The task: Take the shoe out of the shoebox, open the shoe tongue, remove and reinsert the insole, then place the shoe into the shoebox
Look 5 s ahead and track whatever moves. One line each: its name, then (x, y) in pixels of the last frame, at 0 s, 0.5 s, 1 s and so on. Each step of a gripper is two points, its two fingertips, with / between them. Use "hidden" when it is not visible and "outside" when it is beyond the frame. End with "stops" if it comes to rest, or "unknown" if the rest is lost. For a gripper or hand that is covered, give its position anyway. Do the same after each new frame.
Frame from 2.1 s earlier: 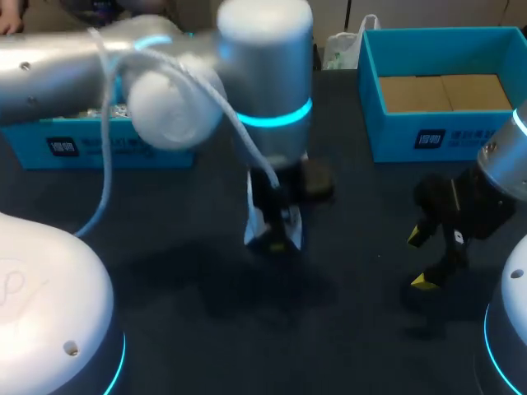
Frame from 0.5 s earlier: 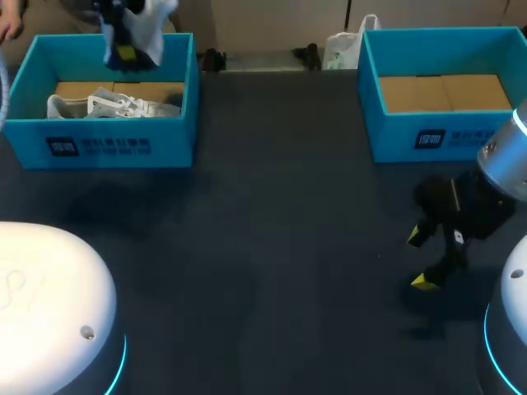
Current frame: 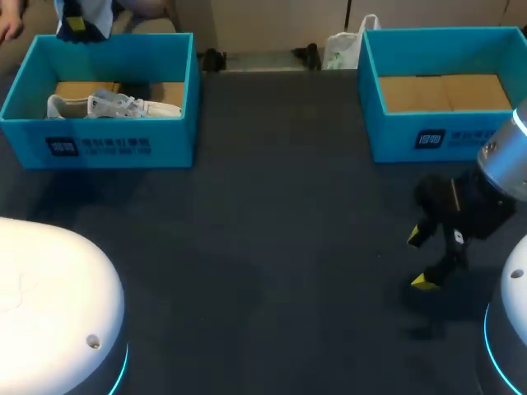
white and beige sneaker: (89, 7) (88, 3) (78, 3) (68, 3) (78, 4) (83, 7) (87, 18) (93, 34) (99, 53) (106, 53) (110, 54)
robot's left gripper: (80, 24)/(79, 28) (78, 16)/(77, 21) (56, 12)/(55, 17) (37, 6)/(32, 10) (24, 8)/(17, 11) (18, 7)/(10, 8) (21, 24)/(13, 25) (30, 35)/(22, 35) (34, 50)/(26, 50) (44, 52)/(37, 51) (51, 53)/(44, 53)

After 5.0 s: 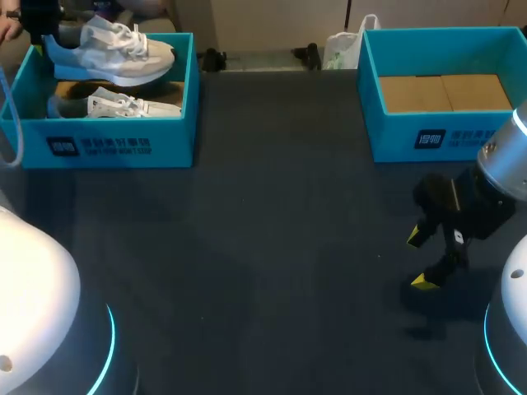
white and beige sneaker: (110, 54) (112, 60) (113, 65) (119, 72) (124, 80) stops
robot's left gripper: (51, 53)/(44, 53) (53, 62)/(46, 62) (53, 64)/(46, 64) (62, 74)/(55, 74) (67, 82)/(60, 82) (70, 86)/(64, 85) (82, 82)/(50, 83) (78, 66)/(41, 68) (59, 65)/(19, 68) (57, 89)/(16, 90) (62, 99)/(22, 99)

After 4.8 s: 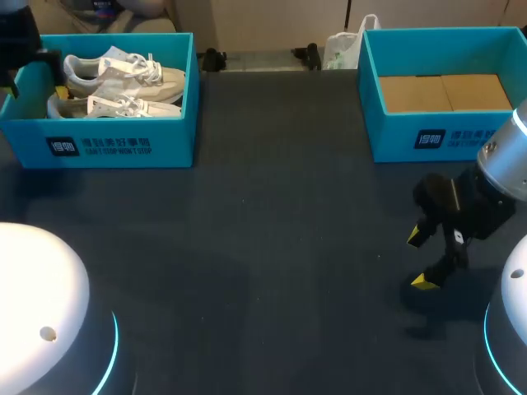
white sneaker with black logo: (114, 114) (114, 114) (114, 114) (114, 114) (114, 114) (114, 114) (111, 110) (98, 91) (86, 66) (83, 54) (85, 60)
robot's left gripper: (59, 97)/(18, 98) (65, 106)/(26, 105) (70, 113)/(34, 112) (71, 120)/(39, 119) (70, 125)/(42, 124) (63, 128)/(48, 127) (53, 126)/(46, 126) (37, 105)/(30, 105) (21, 74)/(13, 73) outside (2, 67)/outside

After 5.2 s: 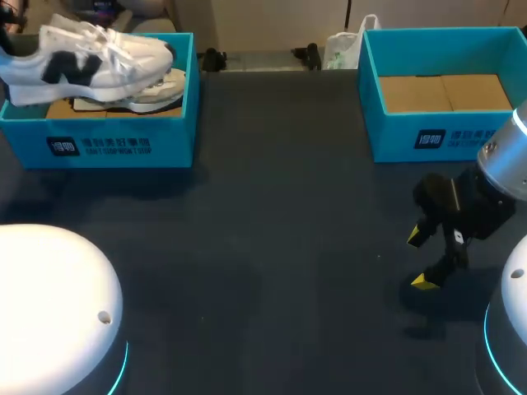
white sneaker with black logo: (86, 64) (143, 139) (189, 188) (217, 218) (255, 245) (281, 253) (295, 263) (299, 270) stops
robot's left gripper: (6, 74)/outside (64, 140)/(55, 138) (112, 192)/(102, 190) (126, 205)/(118, 203) (174, 234)/(165, 232) (201, 244)/(192, 242) (218, 254)/(210, 253) (226, 262)/(218, 261) (247, 260)/(213, 254) (248, 241)/(198, 241) (217, 226)/(167, 236)

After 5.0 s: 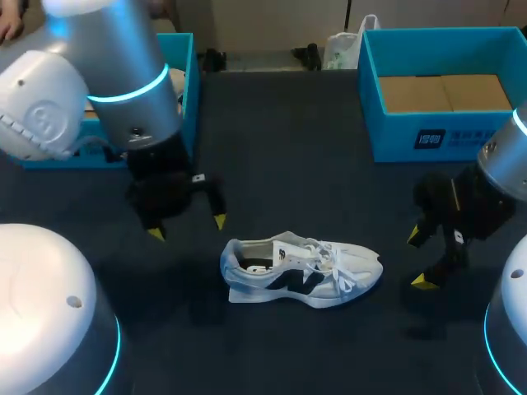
robot's left gripper: (217, 226)/(167, 236) (190, 216)/(146, 243) (177, 212)/(146, 251) (161, 229)/(141, 269) (155, 248)/(142, 288) (151, 252)/(139, 291) (174, 261)/(169, 301) (185, 267)/(183, 305) (201, 260)/(204, 297) (215, 258)/(220, 294) (226, 257)/(229, 294)

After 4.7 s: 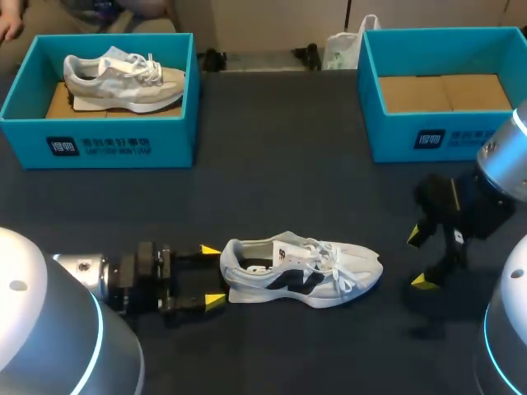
white sneaker with black logo: (301, 271) (301, 271) (301, 271) (301, 271) (301, 270) (300, 265) (296, 259) stops
robot's left gripper: (220, 259)/(224, 296) (229, 255)/(233, 293) (238, 254)/(240, 291) (249, 255)/(251, 292) (258, 254)/(261, 291) (261, 253)/(262, 287) (259, 241)/(256, 274) stops
robot's right gripper: (417, 286)/(413, 249) (417, 286)/(413, 249) (417, 286)/(413, 249) (417, 286)/(413, 249) (417, 286)/(413, 249) (417, 286)/(413, 249) (417, 286)/(413, 249) (417, 286)/(413, 249) (417, 286)/(413, 248) (374, 269)/(394, 239) (351, 259)/(391, 240)

